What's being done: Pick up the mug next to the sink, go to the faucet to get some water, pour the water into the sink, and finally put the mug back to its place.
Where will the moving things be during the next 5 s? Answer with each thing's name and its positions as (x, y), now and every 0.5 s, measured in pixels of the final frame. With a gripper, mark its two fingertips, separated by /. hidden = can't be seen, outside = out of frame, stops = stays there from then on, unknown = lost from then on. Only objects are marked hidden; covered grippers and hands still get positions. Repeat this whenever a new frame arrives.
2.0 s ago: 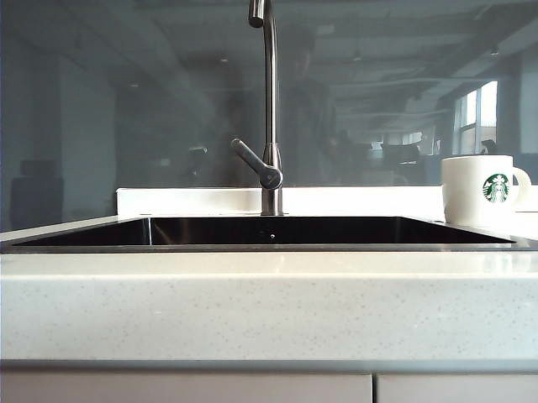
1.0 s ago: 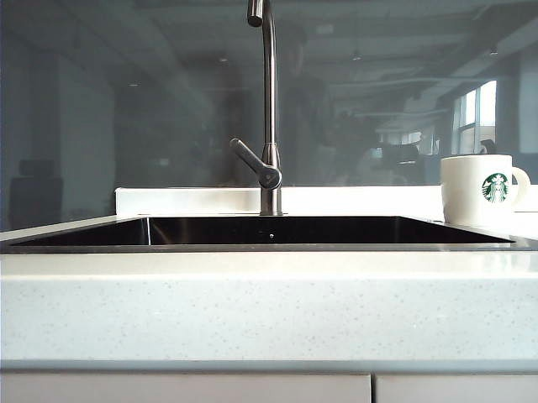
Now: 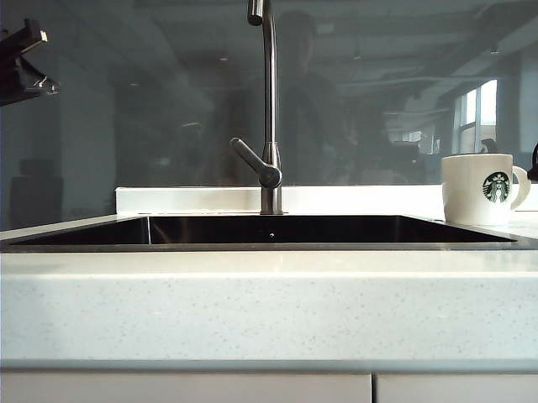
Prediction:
white Starbucks mug: (481, 190) (480, 189) (472, 180) (471, 184) (470, 180) (470, 186) (471, 189) (471, 189) (470, 188) (463, 180) (385, 131)
robot's left gripper: (61, 84)/(63, 83) (64, 77)/(66, 77) (65, 79)/(66, 79) (68, 89)/(70, 88) (71, 89)/(73, 88) (71, 89)/(73, 88) (71, 89)/(73, 88) (71, 89)/(73, 88) (71, 91)/(73, 91) (71, 92)/(73, 91) (99, 137)/(101, 136)
robot's right gripper: (527, 179)/outside (504, 182)/(531, 182) (516, 184)/(519, 184) (515, 184)/(518, 184) (515, 177)/(517, 176) (514, 180)/(517, 180) (510, 177)/(523, 174) (504, 188)/(522, 185) (499, 189)/(504, 188) (495, 185)/(499, 185) (359, 110)/(362, 111)

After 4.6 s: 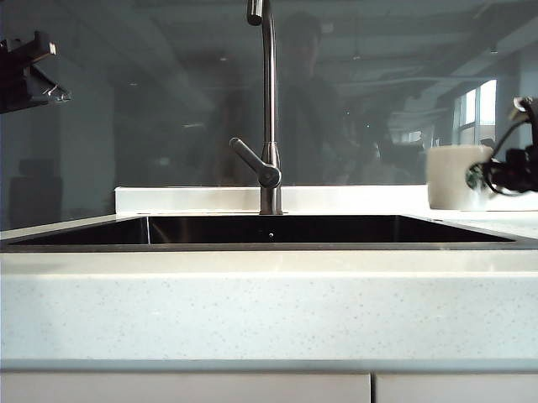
white Starbucks mug: (461, 177) (357, 114) (259, 52) (256, 44) (256, 39) (256, 35) (256, 35) (254, 34) stops
robot's left gripper: (69, 93)/(71, 93) (119, 145)/(120, 145) (170, 167)/(171, 167) (207, 178)/(213, 167) (233, 163)/(242, 145) (229, 144)/(239, 129) (231, 142)/(241, 127) (214, 152)/(224, 136) (210, 152)/(222, 137) (230, 139)/(241, 124) (242, 149)/(250, 135)
robot's right gripper: (486, 173)/(490, 174) (324, 105)/(327, 106) (290, 64)/(293, 65) (286, 62)/(290, 63) (287, 51)/(290, 52) (287, 52)/(290, 53) (286, 52)/(289, 53) (285, 52)/(288, 53) stops

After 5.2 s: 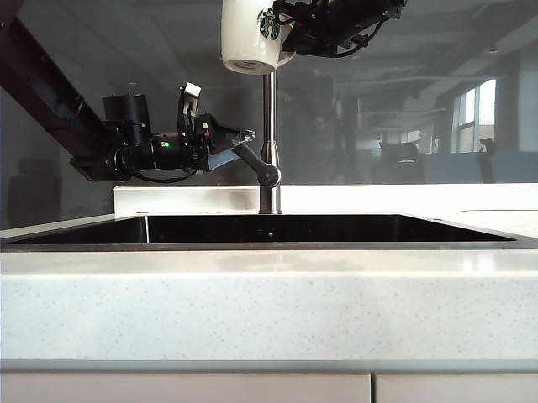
white Starbucks mug: (254, 31) (255, 31) (258, 33) (259, 35) (259, 37) (259, 38) (259, 40) (259, 42) (259, 44) (260, 44) (268, 50)
robot's left gripper: (247, 149)/(254, 134) (248, 149)/(251, 135) (249, 145)/(250, 131) (249, 145)/(250, 130) (249, 144)/(251, 130) (249, 143)/(252, 129) (249, 144)/(253, 131) (244, 153)/(254, 143) (237, 152)/(250, 148) (232, 151)/(248, 148) (211, 155)/(225, 149)
robot's right gripper: (285, 48)/(288, 49) (287, 48)/(290, 50) (289, 49)/(292, 50) (289, 53)/(292, 54) (289, 53)/(292, 54) (289, 54)/(292, 55) (289, 55)/(292, 56) (289, 56)/(293, 57) (290, 58)/(293, 59) (290, 59)/(293, 60) (296, 65)/(299, 66)

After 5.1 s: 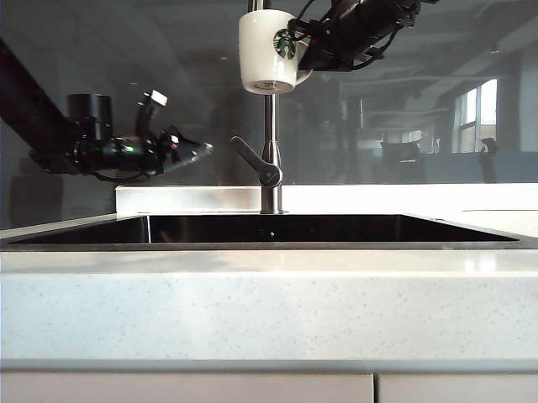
white Starbucks mug: (271, 52) (277, 65) (298, 85) (315, 106) (324, 118) (343, 107) (355, 90) (358, 67) (361, 44) (353, 33) (354, 33)
robot's left gripper: (202, 154)/(214, 147) (203, 113)/(203, 108) (178, 81)/(178, 80) (172, 49)/(172, 48) (171, 36)/(171, 35) (171, 34)/(170, 33) (171, 34)/(171, 33) (171, 34)/(171, 33) (171, 33)/(170, 31) (169, 19)/(168, 18) (167, 7)/(167, 6)
robot's right gripper: (300, 66)/(303, 67) (306, 78)/(309, 79) (325, 91)/(328, 91) (335, 92)/(338, 91) (334, 93)/(335, 90) (348, 88)/(349, 85) (342, 58)/(342, 55) (336, 33)/(335, 30) (343, 7)/(343, 3) outside outside

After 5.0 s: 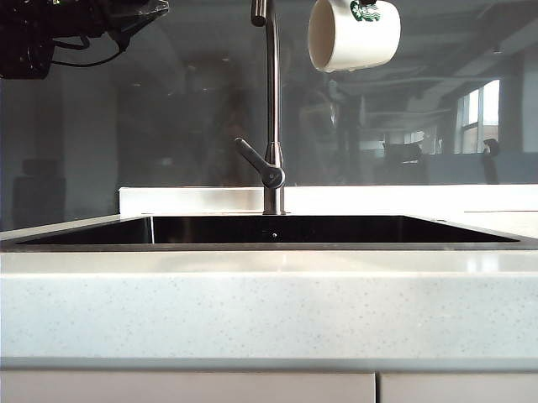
white Starbucks mug: (354, 33) (332, 55) (350, 23) (459, 52) (516, 107) (533, 155) (530, 180) (530, 182) (530, 185) (530, 189) (519, 189)
robot's left gripper: (167, 7)/(167, 6) (171, 4)/(170, 3) outside outside outside outside outside outside outside outside outside
robot's right gripper: outside (339, 38)/(341, 35) (376, 16)/(380, 16) (489, 60)/(493, 60) outside outside outside outside outside outside outside

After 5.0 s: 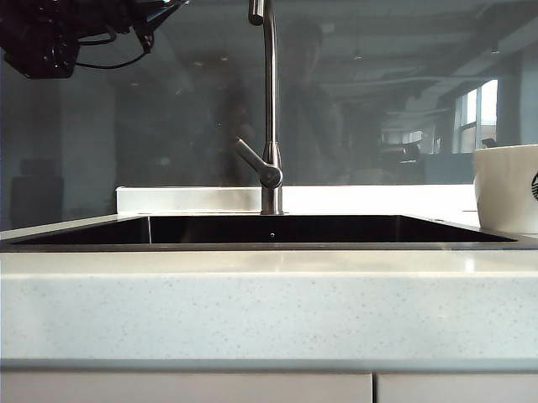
robot's left gripper: outside outside outside outside outside outside outside (198, 3)/(198, 1) outside outside outside

